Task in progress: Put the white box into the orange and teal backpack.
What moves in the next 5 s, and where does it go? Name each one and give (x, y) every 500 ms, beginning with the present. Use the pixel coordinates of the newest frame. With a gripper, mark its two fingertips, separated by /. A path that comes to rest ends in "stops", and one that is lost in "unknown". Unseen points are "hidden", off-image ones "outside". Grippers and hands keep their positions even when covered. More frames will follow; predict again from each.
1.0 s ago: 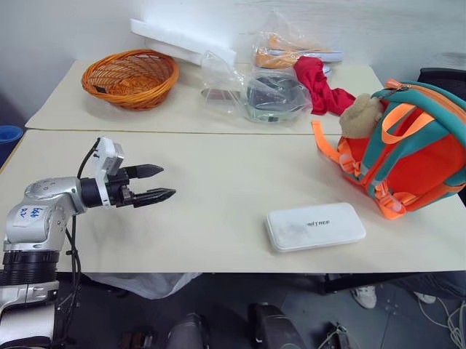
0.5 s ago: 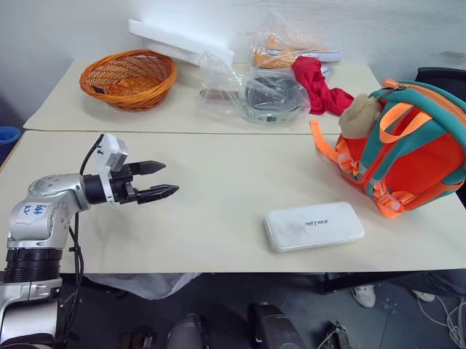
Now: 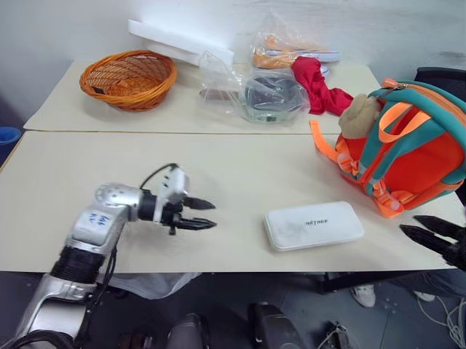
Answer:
white box: (315, 226) (315, 226) (286, 222) (284, 222) (267, 204) (252, 183) (237, 158) (223, 137) (213, 61) (258, 127) hidden
orange and teal backpack: (405, 147) (405, 147) (405, 147) (405, 147) (405, 147) (405, 147) (402, 143) (398, 135) (358, 169) (358, 185) (358, 179)
beige plush zipper charm: (360, 116) (360, 116) (360, 116) (360, 116) (360, 116) (360, 116) (356, 110) (350, 100) (301, 161) (313, 182) (311, 178)
left gripper: (216, 207)/(217, 224) (260, 226)/(261, 230) (228, 208)/(229, 211) (237, 215)/(234, 217) (241, 201)/(237, 203) (237, 181)/(234, 185) (222, 159)/(220, 163) (210, 140)/(208, 145) (192, 76)/(190, 84) (233, 140)/(230, 136) (269, 161)/(267, 153)
right gripper: (399, 225)/(413, 217) (369, 224)/(372, 222) (331, 222)/(333, 221) (328, 222)/(330, 220) (345, 208)/(361, 206) (374, 192)/(408, 189) (360, 163)/(392, 159) (341, 144)/(366, 138) (320, 212)/(346, 193) (342, 230)/(360, 211) (333, 221)/(351, 204)

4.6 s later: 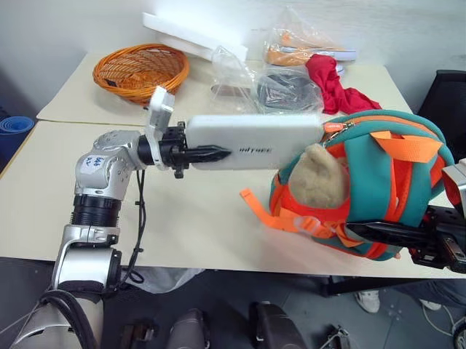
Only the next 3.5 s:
orange and teal backpack: (360, 182) (358, 178) (355, 175) (354, 175) (350, 171) (346, 173) (349, 171) (352, 170)
beige plush zipper charm: (318, 177) (309, 179) (302, 179) (303, 172) (297, 159) (259, 151) (250, 194) (250, 185)
left gripper: (232, 152)/(229, 145) (278, 164)/(276, 156) (305, 174)/(305, 160) (277, 179)/(279, 144) (301, 176)/(298, 151) (251, 161)/(253, 147) (243, 198)/(244, 188) (212, 182)/(208, 159)
right gripper: (344, 225)/(363, 207) (330, 219)/(348, 203) (320, 215)/(337, 200) (321, 215)/(338, 200) (320, 210)/(338, 195) (339, 214)/(355, 200) (358, 215)/(373, 201) (449, 226)/(465, 209)

